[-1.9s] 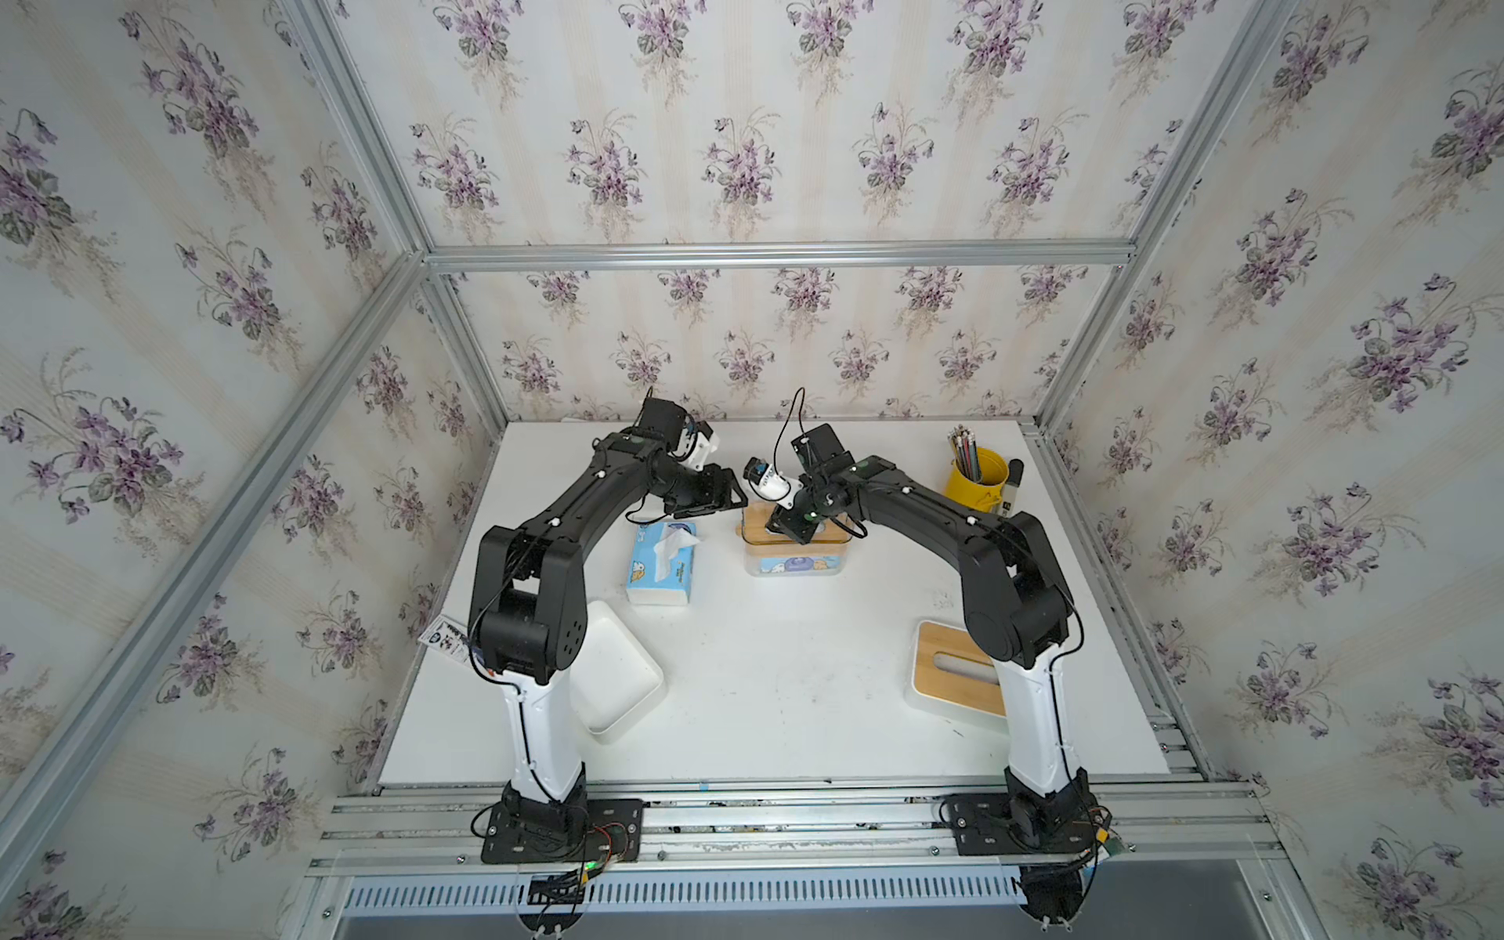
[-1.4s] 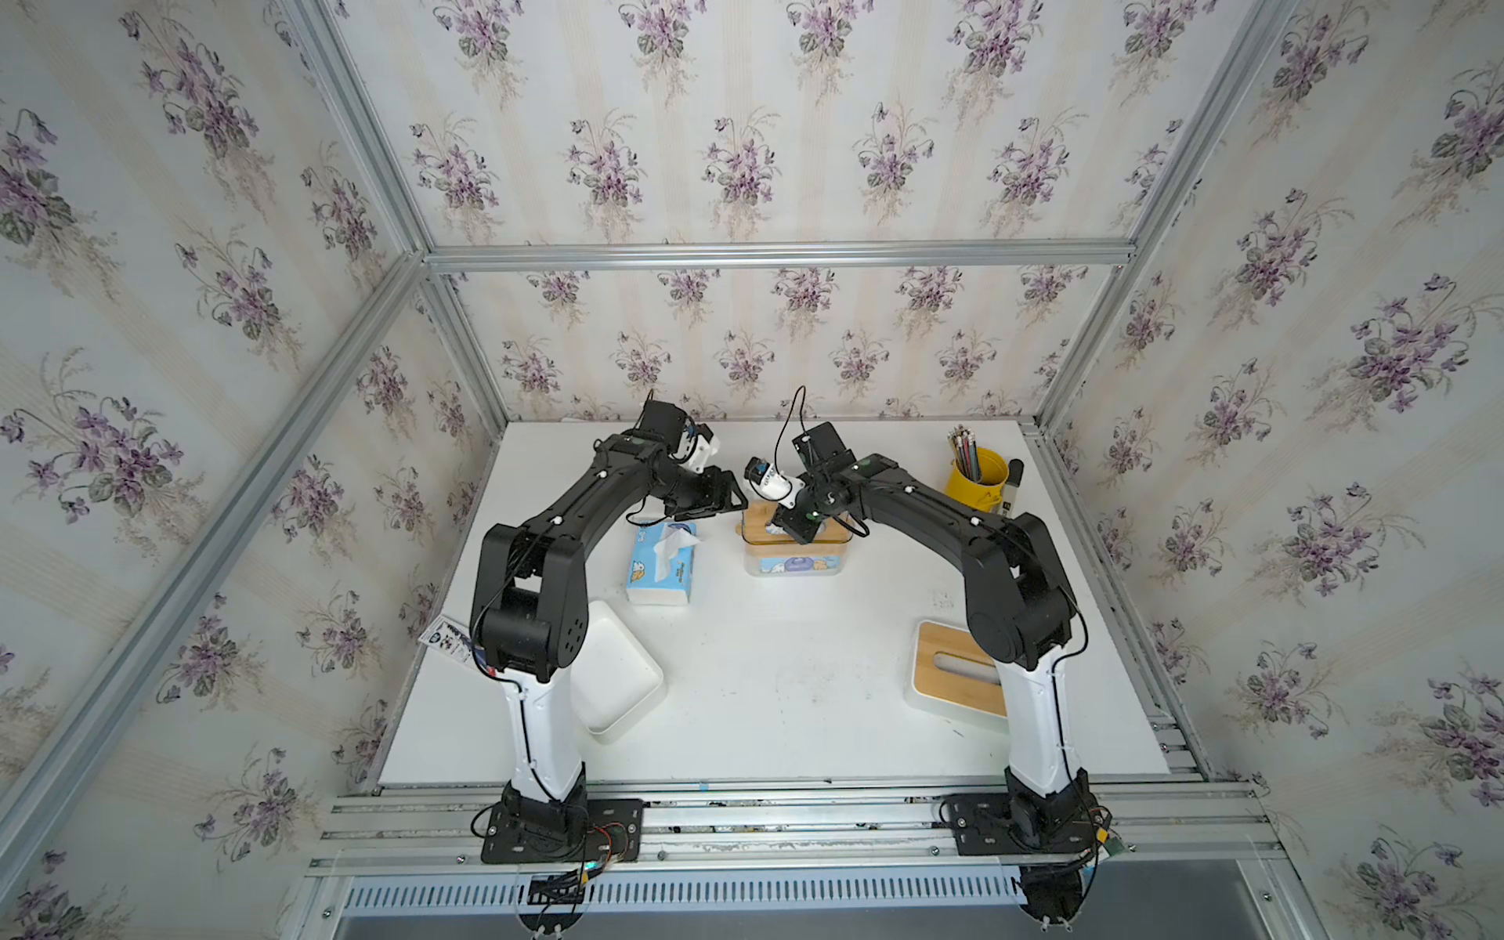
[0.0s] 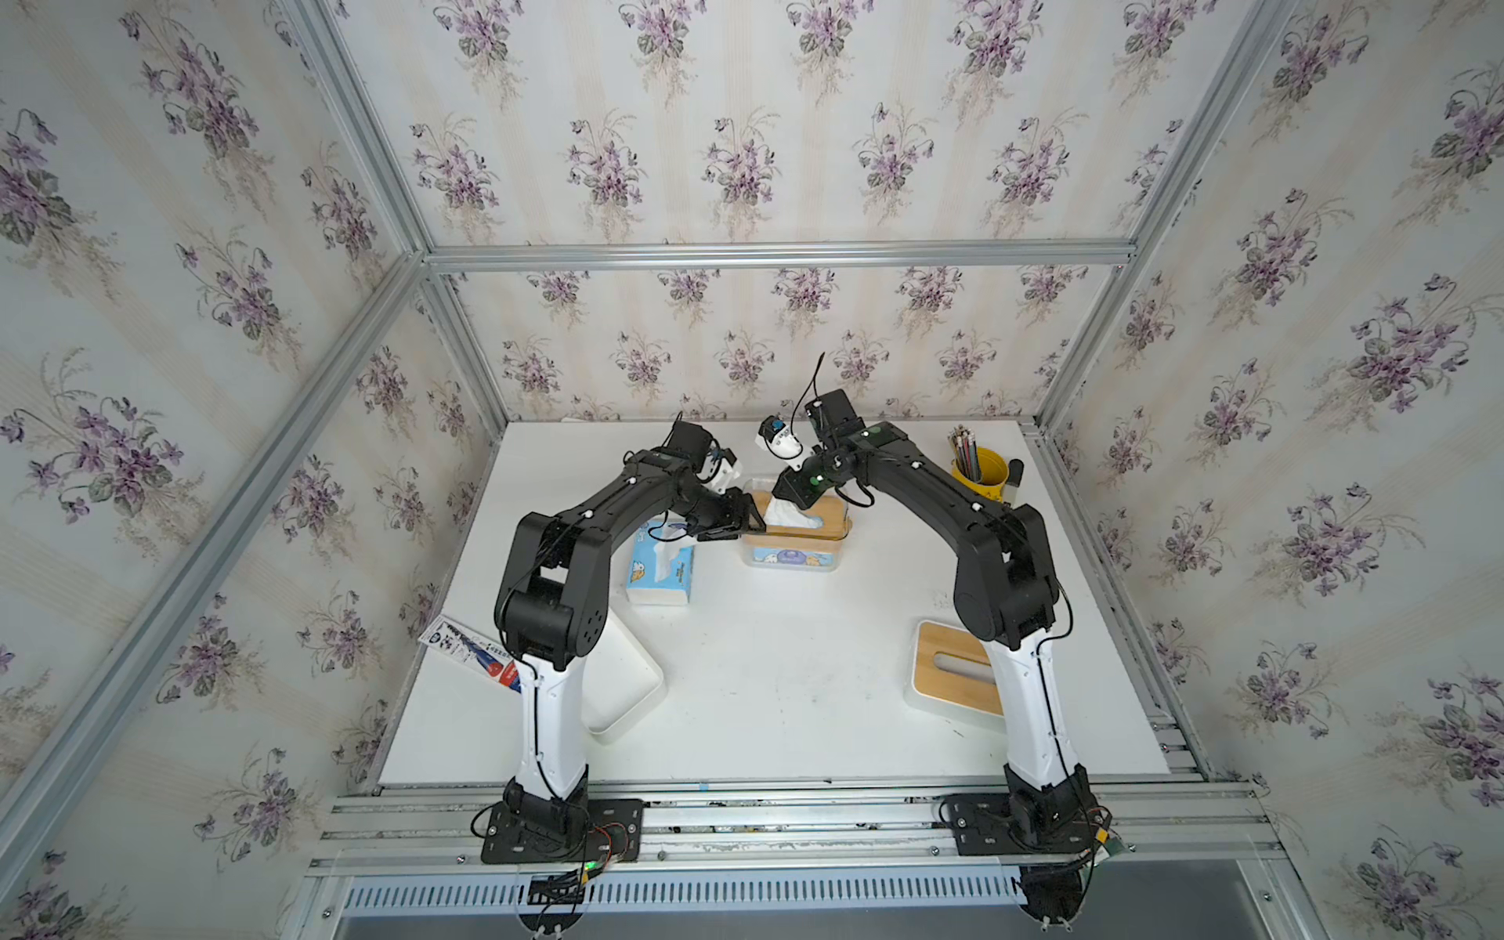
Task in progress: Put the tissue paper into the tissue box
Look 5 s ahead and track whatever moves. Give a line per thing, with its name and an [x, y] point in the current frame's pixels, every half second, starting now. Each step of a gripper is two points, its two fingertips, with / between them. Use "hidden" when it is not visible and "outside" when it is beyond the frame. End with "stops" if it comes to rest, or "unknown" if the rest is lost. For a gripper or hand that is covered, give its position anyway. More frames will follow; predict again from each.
robot's right gripper: [775, 493]/[780, 488] [792, 507]/[802, 496] [796, 515]/[804, 506] [798, 521]/[805, 514] [800, 517]/[801, 516] [794, 501]/[795, 500] [797, 493]/[800, 492] [800, 486]/[807, 481] [783, 511]/[794, 501] stops

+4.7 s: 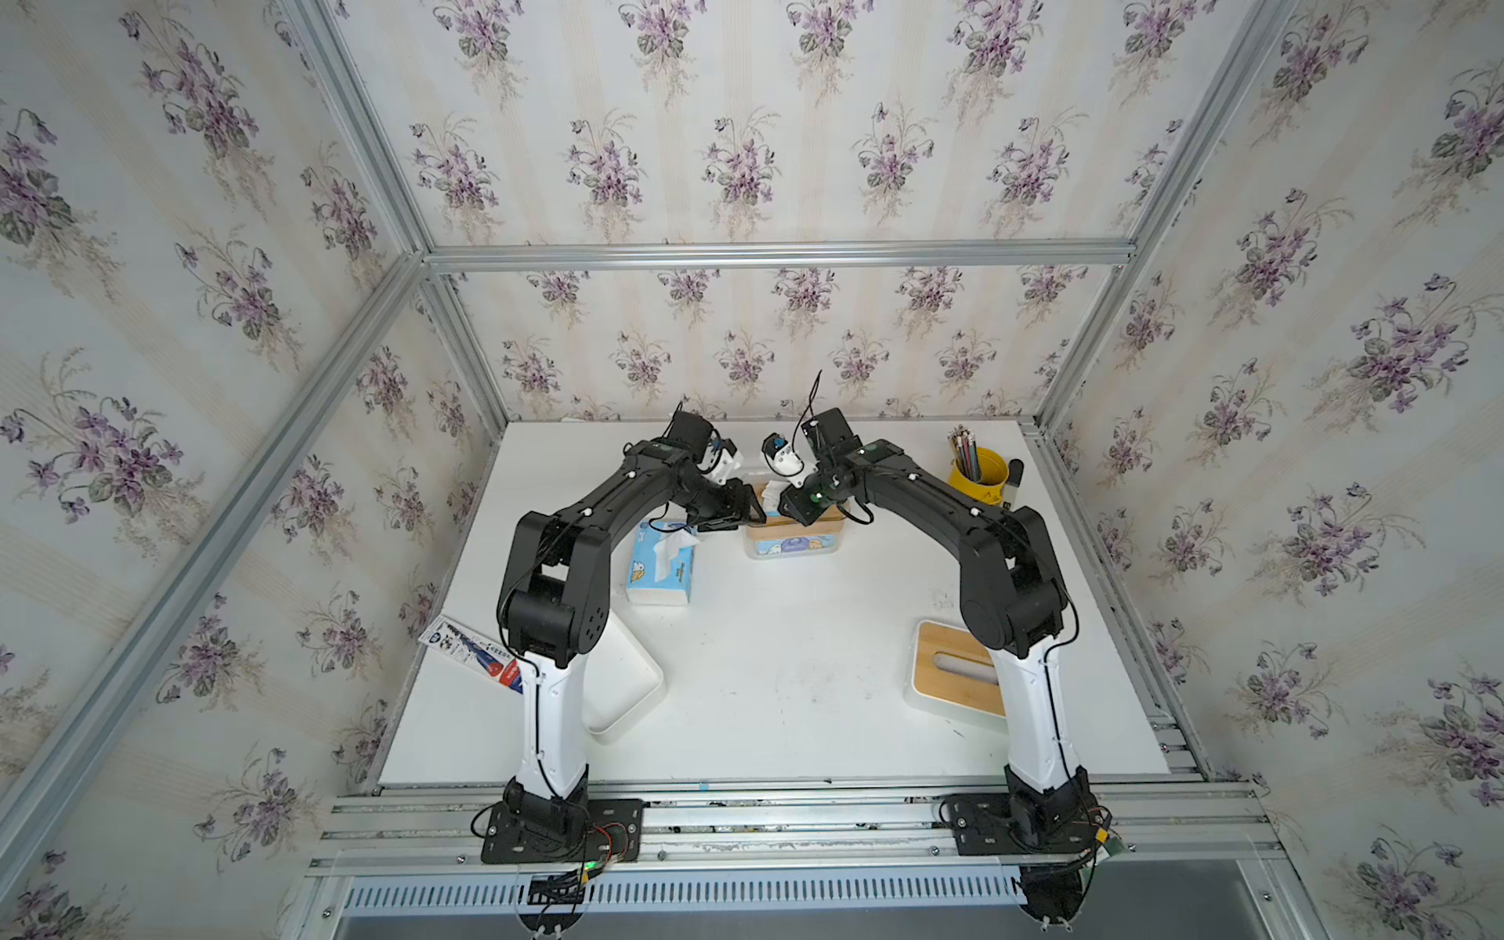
robot's left gripper: [738, 525]/[765, 519] [738, 524]/[765, 519] [738, 525]/[764, 520] [738, 525]/[764, 520] [738, 525]/[764, 519] [738, 524]/[765, 519] [739, 524]/[765, 519] [739, 525]/[765, 519] [738, 522]/[767, 516] [710, 515]/[746, 508] [659, 534]/[707, 531]
robot's right gripper: [780, 511]/[790, 502] [784, 506]/[785, 505] [787, 493]/[789, 492] [796, 475]/[797, 473] [793, 482]/[804, 472] [784, 500]/[805, 485] [800, 493]/[824, 477] [810, 471]/[833, 454] [807, 490]/[832, 472] [841, 498]/[873, 485] [885, 578]/[935, 572]

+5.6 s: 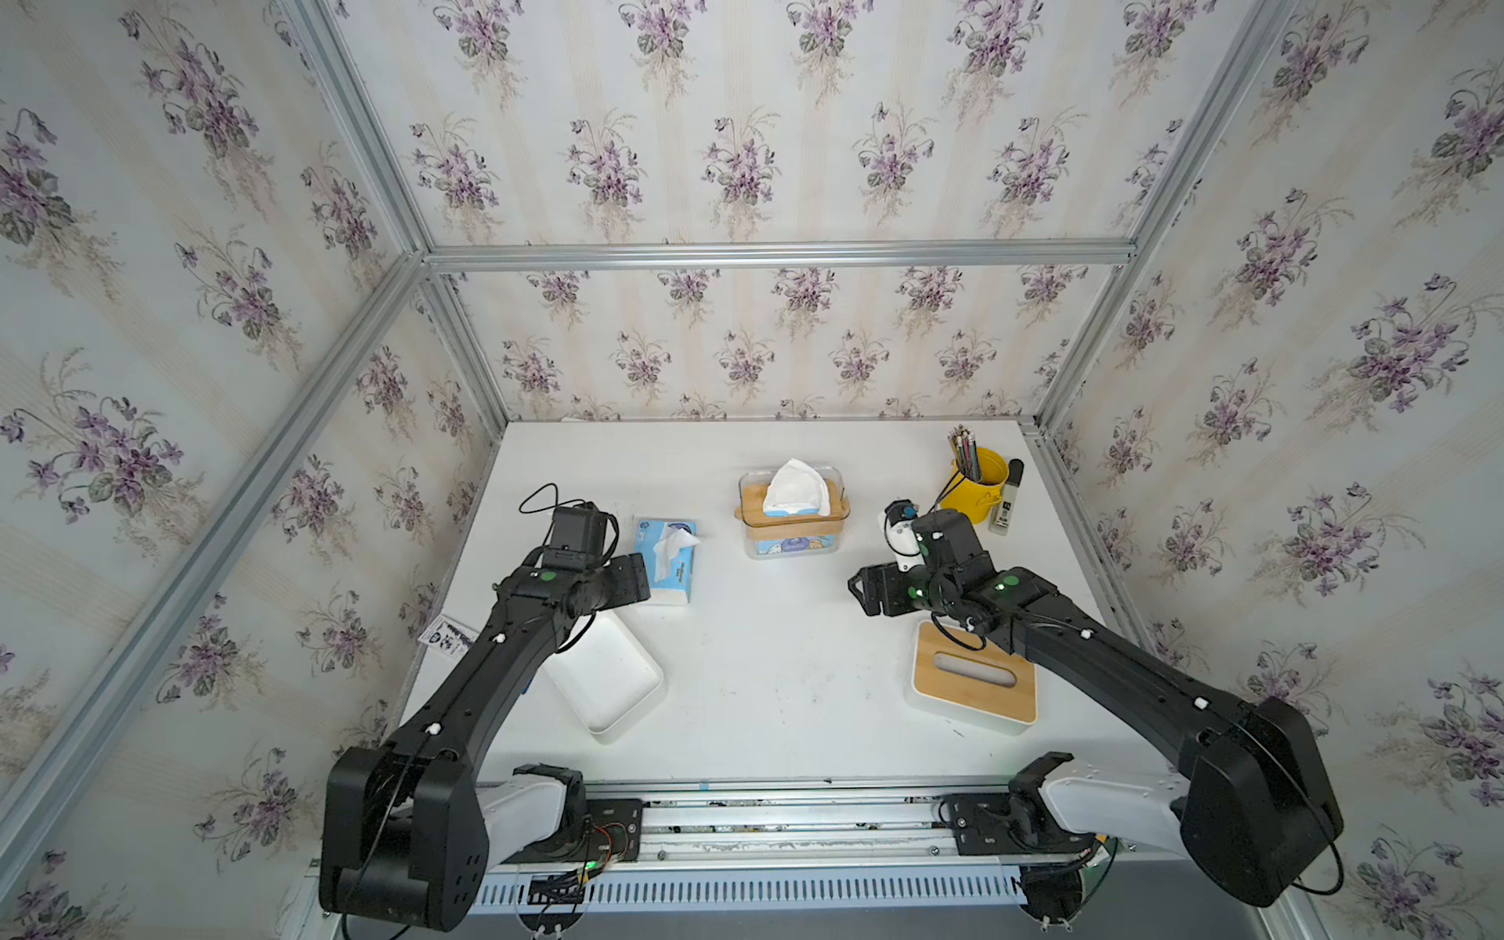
white plastic box: [599, 670] [602, 669] [610, 665] [651, 657] [732, 659] [787, 643] stops
robot's left gripper: [593, 588]/[643, 577] [629, 639]/[661, 632] [653, 669]/[664, 667] [687, 672]/[690, 672] [769, 681]/[771, 683] [785, 681]/[785, 684] [786, 664]/[786, 693] [726, 566]/[762, 603] [605, 558]/[658, 547] [624, 548]/[649, 538] [638, 553]/[647, 550]
robot's right gripper: [850, 585]/[894, 576] [842, 590]/[883, 579] [841, 585]/[882, 573] [841, 572]/[883, 561] [875, 527]/[919, 526] [883, 528]/[927, 532] [880, 537]/[921, 541] [881, 531]/[921, 534] [813, 557]/[849, 541] [791, 568]/[826, 550] [791, 570]/[826, 552]

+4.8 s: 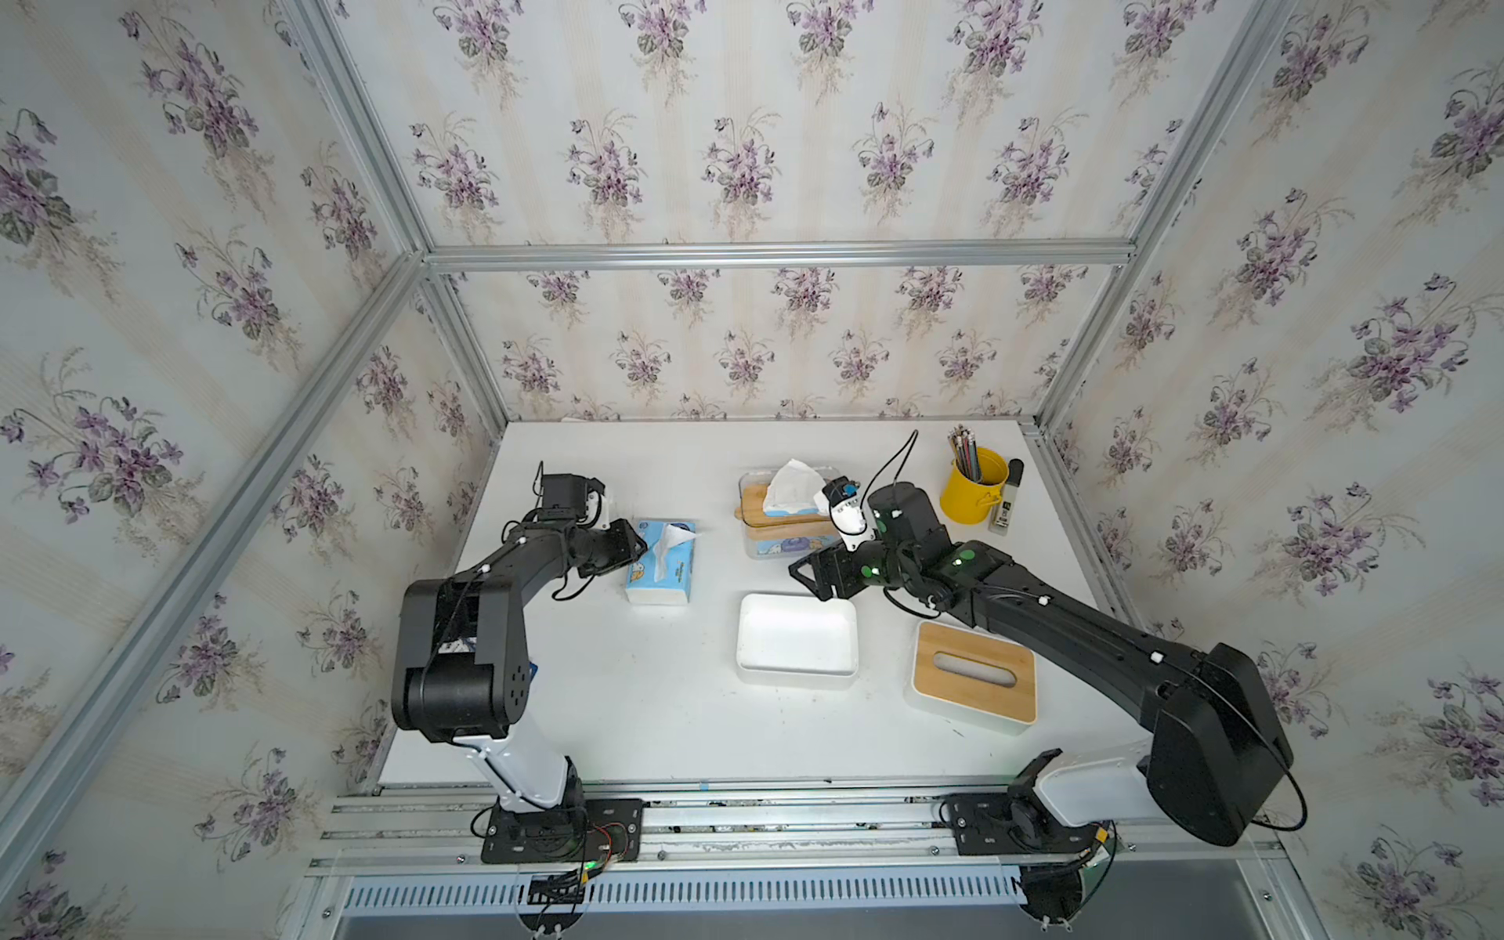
blue tissue pack: [663, 562] [667, 564] [674, 555] [726, 545] [790, 597] [795, 618] [798, 634] stops
robot's left gripper: [631, 554]/[646, 548] [642, 548]/[643, 548] [648, 536]/[649, 535] [703, 518]/[705, 518] [787, 559]/[787, 560] [806, 580]/[806, 581] [806, 604]/[806, 605] [808, 583]/[815, 596] [790, 554]/[817, 581] [770, 552]/[806, 575] [767, 560]/[802, 583]
robot's right gripper: [791, 570]/[826, 551] [792, 571]/[826, 553] [796, 565]/[833, 547] [846, 521]/[891, 511] [891, 514]/[942, 510] [894, 525]/[945, 521] [892, 528]/[943, 523] [888, 562]/[934, 562] [898, 610]/[946, 618] [897, 653]/[946, 659] [898, 650]/[934, 653]

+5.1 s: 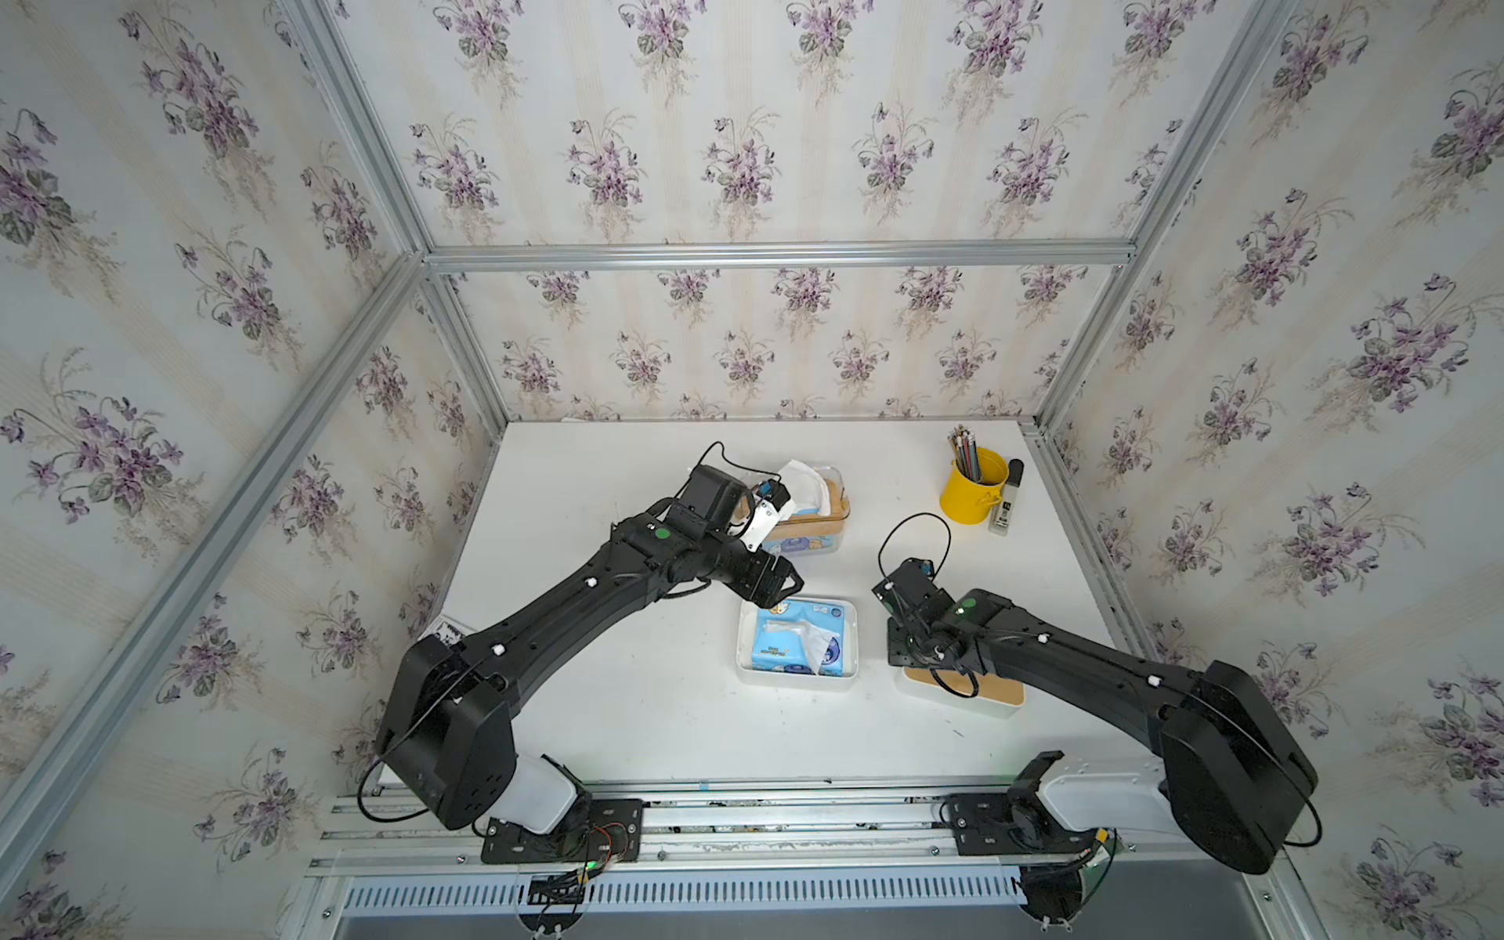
white-rimmed slotted wooden lid: [963, 660] [935, 609] [931, 604] [929, 600] [928, 588] stops
robot's right gripper: [896, 644]/[928, 645] [877, 599]/[895, 600] [864, 596]/[894, 599] [886, 593]/[924, 594] [866, 632]/[897, 637] [863, 562]/[897, 560] [895, 587]/[935, 570] [893, 590]/[929, 568] [891, 590]/[928, 567] [893, 589]/[928, 567] [896, 594]/[918, 579]

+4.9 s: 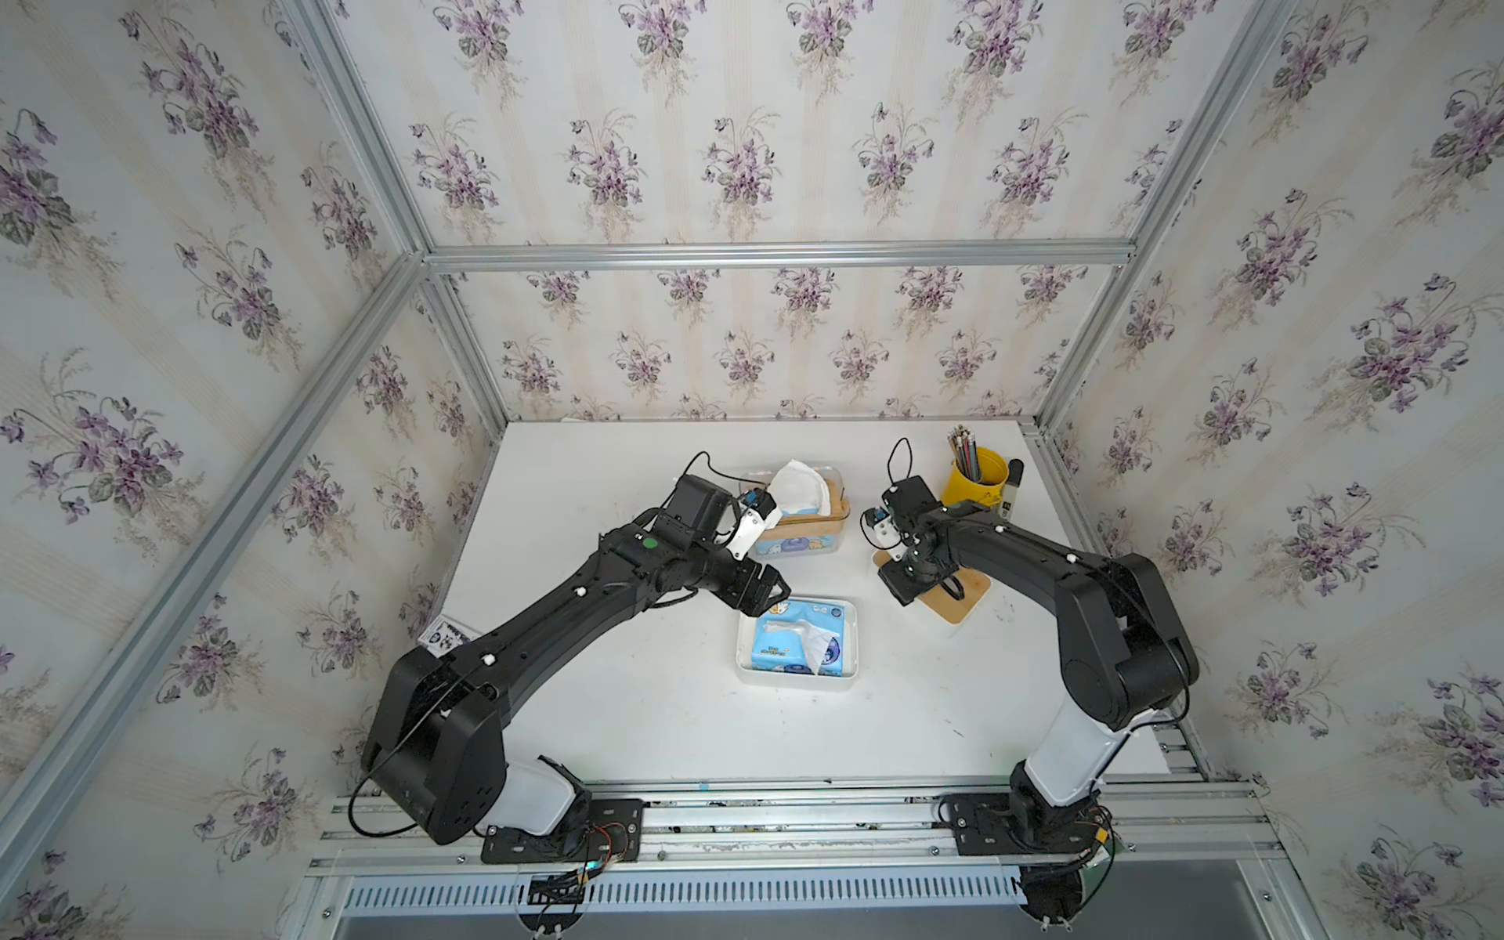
white-rimmed slotted wooden lid: [931, 576] [928, 583] [841, 616] [814, 629] [804, 632] stops
robot's left gripper: [751, 569]/[788, 593] [727, 565]/[767, 584] [673, 559]/[719, 564] stops
robot's right gripper: [895, 593]/[921, 576] [885, 581]/[907, 566] [810, 630]/[823, 600] [785, 650]/[793, 619] [781, 659]/[788, 628] stops

